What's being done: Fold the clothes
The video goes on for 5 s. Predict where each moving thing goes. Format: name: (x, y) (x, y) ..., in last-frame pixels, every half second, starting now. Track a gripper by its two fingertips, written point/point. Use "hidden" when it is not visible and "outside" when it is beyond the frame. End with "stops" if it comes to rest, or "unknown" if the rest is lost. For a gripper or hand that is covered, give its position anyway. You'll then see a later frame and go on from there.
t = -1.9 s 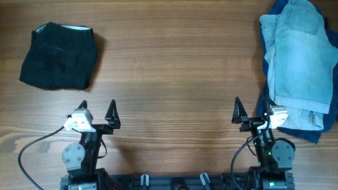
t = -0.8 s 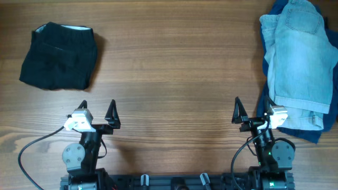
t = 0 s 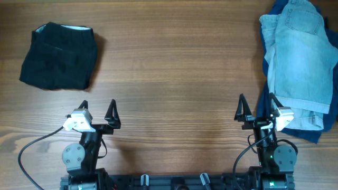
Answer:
light blue denim shorts: (299, 64) (299, 64) (299, 64) (299, 64) (299, 64) (269, 55) (198, 87) (132, 108) (156, 63) stops
robot's left gripper: (87, 101)/(113, 101) (88, 72)/(113, 67) (124, 70)/(146, 67) (130, 67)/(152, 65) (130, 66)/(152, 65) (125, 52)/(147, 51) (91, 58)/(113, 50) (64, 65)/(84, 52) (70, 64)/(91, 52) (111, 66)/(134, 60) (107, 67)/(130, 59)
robot's right gripper: (242, 95)/(268, 93) (235, 50)/(260, 53) (272, 18)/(295, 28) (269, 39)/(288, 47) (281, 47)/(281, 47) (245, 10)/(246, 10) (150, 47)/(150, 47) (118, 50)/(118, 50) (147, 7)/(166, 1) (167, 33)/(187, 24) (165, 33)/(165, 33)

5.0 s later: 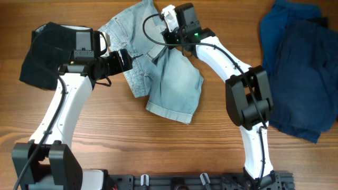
light blue denim shorts: (156, 62) (169, 57) (174, 55) (174, 55) (175, 49) (176, 45) (178, 46) (180, 47) (182, 49) (183, 49) (179, 55)
robot's left gripper: (107, 67)/(130, 59) (107, 67)/(130, 59) (80, 69)/(100, 54) (67, 81)/(83, 61) (68, 83)/(84, 63) (70, 83)/(86, 64) (75, 81)/(93, 62) (75, 81)/(93, 62) (76, 85)/(94, 67) (118, 87)/(136, 82) (133, 87)/(133, 87)
robot's right gripper: (165, 33)/(165, 33) outside (179, 49)/(204, 47) (146, 87)/(166, 90) (158, 84)/(158, 84) (244, 52)/(244, 52) (180, 60)/(196, 55) (200, 62)/(200, 61) (230, 84)/(246, 92) (235, 70)/(251, 77) (235, 70)/(251, 76)

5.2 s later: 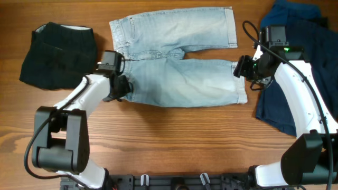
light blue denim shorts: (175, 59) (172, 59) (172, 59) (172, 59) (171, 62) (166, 74) (166, 71) (162, 65) stops
robot's left gripper: (119, 92)/(120, 92) (104, 96)/(122, 77) (119, 98)/(124, 84) (117, 101)/(122, 89) (119, 96)/(119, 96) (110, 112)/(110, 112) (108, 87)/(108, 87) (101, 69)/(101, 68) (87, 65)/(97, 43) (101, 82)/(118, 64) (108, 86)/(122, 71)
robot's right gripper: (235, 72)/(251, 79) (249, 84)/(267, 107) (221, 86)/(232, 106) (219, 94)/(228, 107) (226, 102)/(226, 102) (243, 113)/(243, 114) (230, 62)/(230, 62) (214, 47)/(214, 47) (204, 26)/(222, 34) (215, 40)/(237, 44) (219, 48)/(241, 49)

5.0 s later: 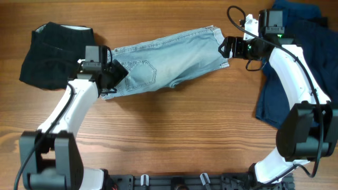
light blue denim shorts: (163, 63) (163, 64) (164, 66) (167, 68) (167, 68) (168, 68) (180, 66) (191, 65) (196, 65) (199, 65) (205, 63)
robot's left gripper: (107, 85)/(122, 70) (108, 83)/(114, 75) (109, 78)/(121, 58) (91, 86)/(105, 67) (102, 79)/(115, 72) (105, 75)/(106, 75) (131, 53)/(132, 53) (186, 57)/(187, 57) (186, 49)/(207, 46) (162, 54)/(182, 47) (158, 56)/(178, 47)
robot's right gripper: (220, 49)/(241, 51) (214, 50)/(217, 50) (213, 61)/(213, 61) (223, 70)/(223, 70) (224, 68)/(224, 68) (221, 68)/(222, 68) (215, 71)/(215, 71) (214, 69)/(214, 69) (244, 50)/(244, 51) (215, 65)/(225, 66) (231, 52)/(231, 52)

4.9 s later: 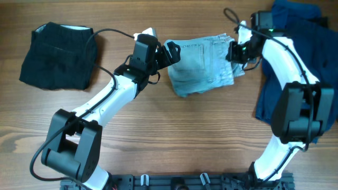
light blue denim shorts: (203, 64) (217, 57) (212, 57) (207, 57) (198, 58) (186, 58) (175, 59) stops
robot's left gripper: (158, 56)/(178, 47) (158, 56)/(178, 48) (180, 69)/(199, 65) (194, 65)/(195, 65) (129, 69)/(134, 65) (132, 49)/(141, 43) (173, 61)/(188, 59) (181, 55)/(195, 58) (189, 59)/(189, 59) (202, 46)/(202, 46) (192, 47)/(216, 53)
robot's right gripper: (227, 57)/(228, 57) (235, 40)/(258, 43) (230, 43)/(251, 48) (229, 44)/(251, 50) (218, 44)/(238, 46) (205, 58)/(206, 58) (204, 59)/(204, 59) (204, 59)/(204, 59) (204, 59)/(204, 59) (204, 59)/(204, 59) (206, 56)/(215, 59)

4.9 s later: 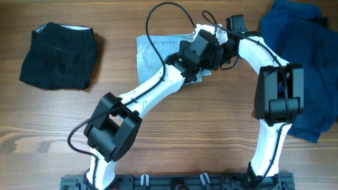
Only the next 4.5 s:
light blue denim shorts: (173, 60) (172, 61) (172, 61) (172, 61) (167, 46) (166, 46) (159, 41) (152, 36) (127, 19) (87, 16)
robot's left gripper: (193, 45)/(217, 52) (143, 39)/(169, 33) (131, 49)/(151, 42) (156, 93)/(156, 93) (116, 40)/(118, 38) (161, 40)/(185, 46) (177, 63)/(195, 77) (165, 55)/(167, 56) (124, 14)/(125, 14) outside
robot's right gripper: (201, 58)/(207, 59) (195, 55)/(207, 59) (215, 52)/(222, 60) (216, 53)/(226, 61) (216, 54)/(227, 62) (220, 53)/(232, 62) (228, 52)/(239, 62) stops

